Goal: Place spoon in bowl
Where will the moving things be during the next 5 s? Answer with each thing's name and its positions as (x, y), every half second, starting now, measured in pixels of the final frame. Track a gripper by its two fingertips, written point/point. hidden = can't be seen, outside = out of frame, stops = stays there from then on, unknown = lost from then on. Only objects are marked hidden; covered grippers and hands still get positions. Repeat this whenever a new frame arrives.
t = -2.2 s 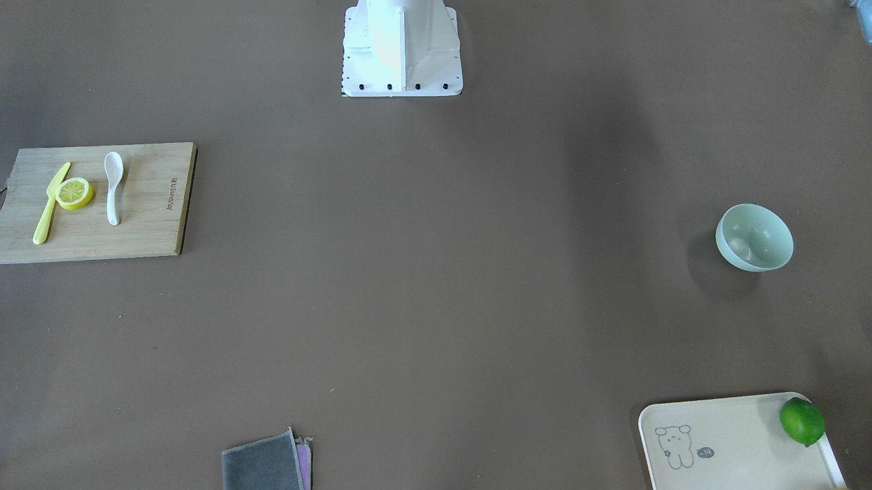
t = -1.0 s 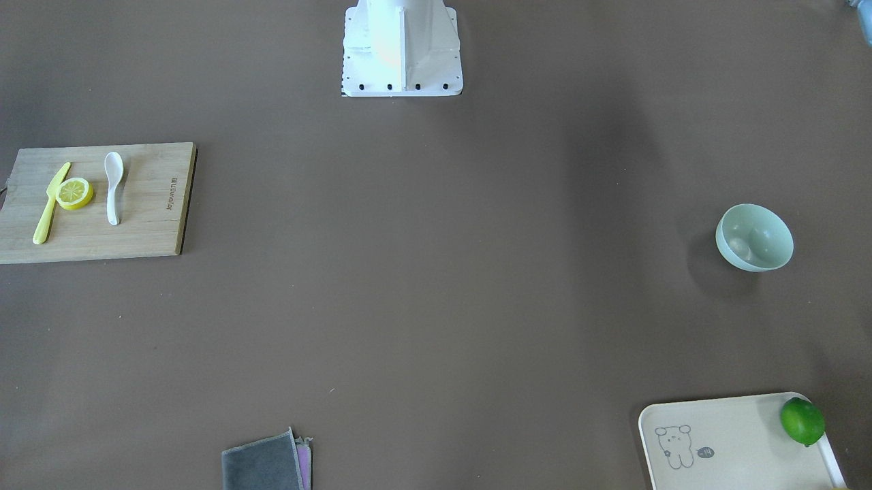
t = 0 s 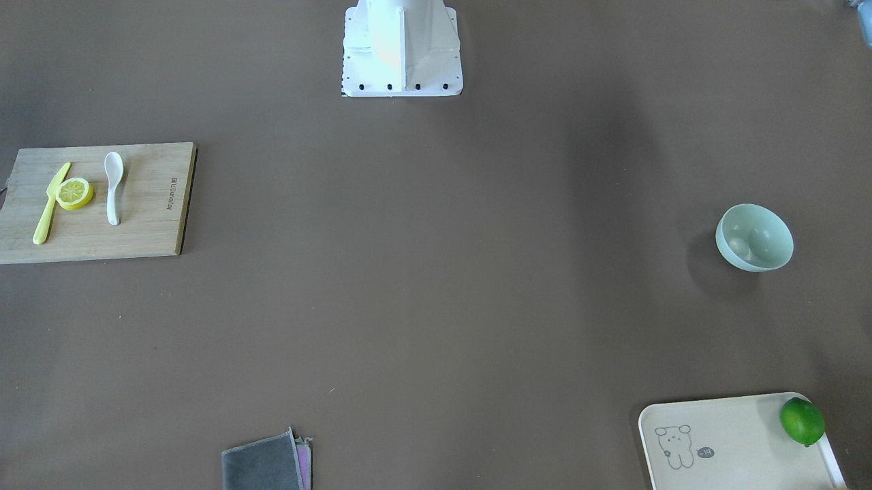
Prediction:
pale green bowl: (755, 238) (755, 238) (755, 238) (755, 238) (755, 238) (752, 236) (749, 234) (687, 252) (621, 269) (516, 252) (424, 239)
robot's left gripper: outside outside outside (870, 235)/(824, 229) (820, 239)/(778, 231) (801, 242)/(761, 236) (776, 243)/(772, 242) (743, 260)/(741, 260) (648, 271)/(647, 271) (508, 247)/(506, 247) (459, 239)/(457, 239)
robot's right gripper: outside outside outside outside outside outside outside outside (9, 222)/outside (62, 210)/(6, 213) (87, 201)/(33, 205)

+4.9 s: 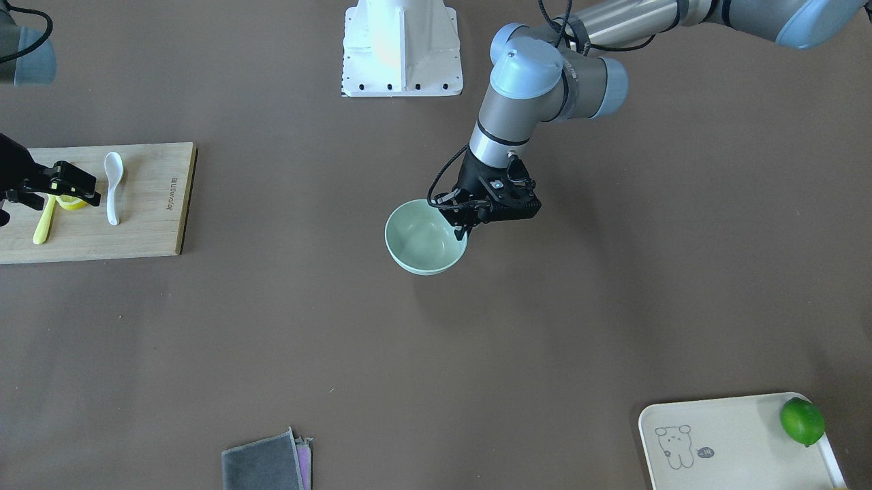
pale green bowl: (425, 237) (420, 250) stops
robot's left gripper: (462, 237)/(459, 237) (455, 250)/(452, 250) (458, 248)/(445, 250) (471, 236)/(425, 240) (474, 238)/(427, 240) (476, 239)/(428, 241) (479, 239)/(431, 241) (482, 238)/(435, 240) (484, 236)/(437, 238) (485, 237)/(438, 239) (500, 245)/(452, 246)
robot's right gripper: (85, 202)/(30, 206) (100, 198)/(46, 201) (115, 199)/(61, 203) (114, 203)/(60, 207) (119, 218)/(70, 225) (119, 214)/(76, 221) (119, 206)/(74, 213) (120, 201)/(86, 207) (118, 203)/(94, 206) (112, 205)/(102, 206) (114, 201)/(105, 203)

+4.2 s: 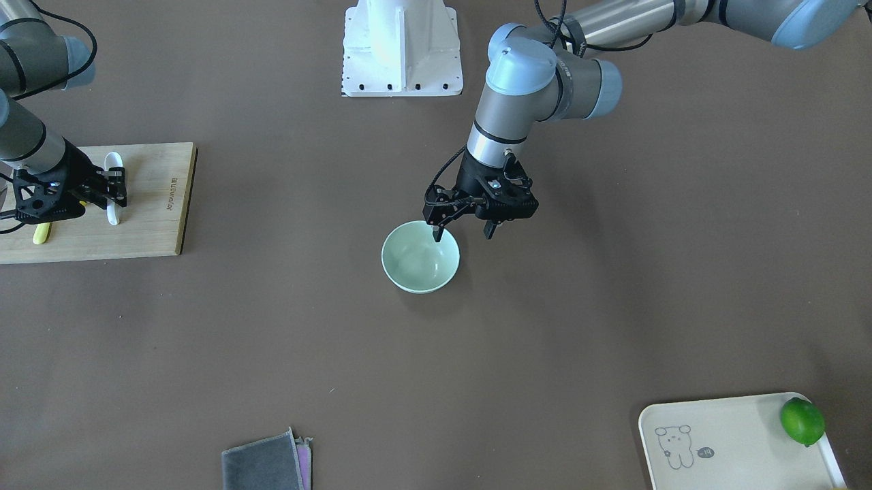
white spoon: (113, 186) (117, 196) (120, 205) (124, 215) (178, 232) (243, 240) (309, 247) (375, 254) (392, 257) (401, 258) (411, 259)
robot's left gripper: (484, 236)/(437, 238) (486, 237)/(439, 240) (534, 259)/(484, 258) (608, 288)/(555, 287) (686, 294)/(630, 289) (793, 285)/(732, 278) (828, 270)/(767, 264) stops
robot's right gripper: (117, 203)/(95, 207) (114, 204)/(105, 205) (110, 203)/(100, 205) (118, 233)/(108, 235) (178, 254)/(167, 256) (275, 266)/(264, 268) (351, 273)/(339, 274) (387, 274)/(377, 275) (395, 276)/(384, 277) (417, 282)/(407, 283) (425, 279)/(415, 281)

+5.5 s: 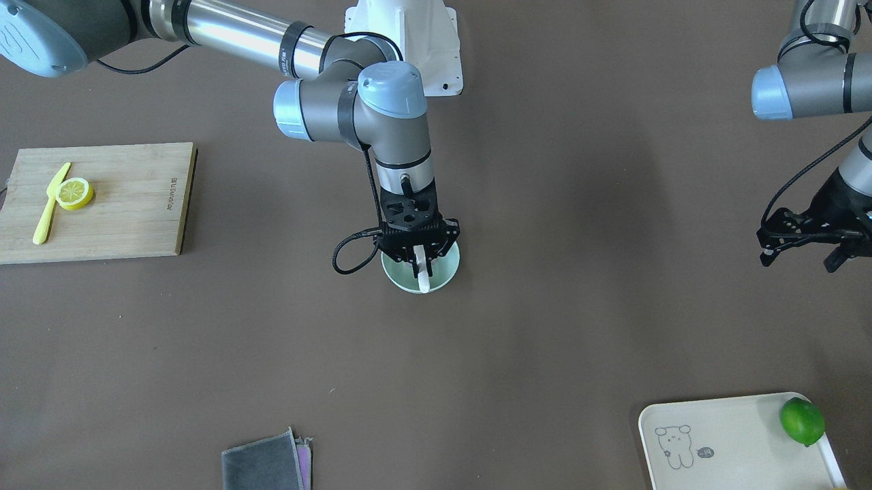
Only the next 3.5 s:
robot's left gripper: (825, 268)/(765, 263) (825, 268)/(766, 262) (829, 267)/(769, 261) (868, 257)/(805, 249) outside/(862, 215) outside stops
robot's right gripper: (425, 279)/(415, 280) (442, 275)/(397, 281) (405, 267)/(346, 272) (221, 238)/(152, 245) (24, 226)/outside outside outside outside

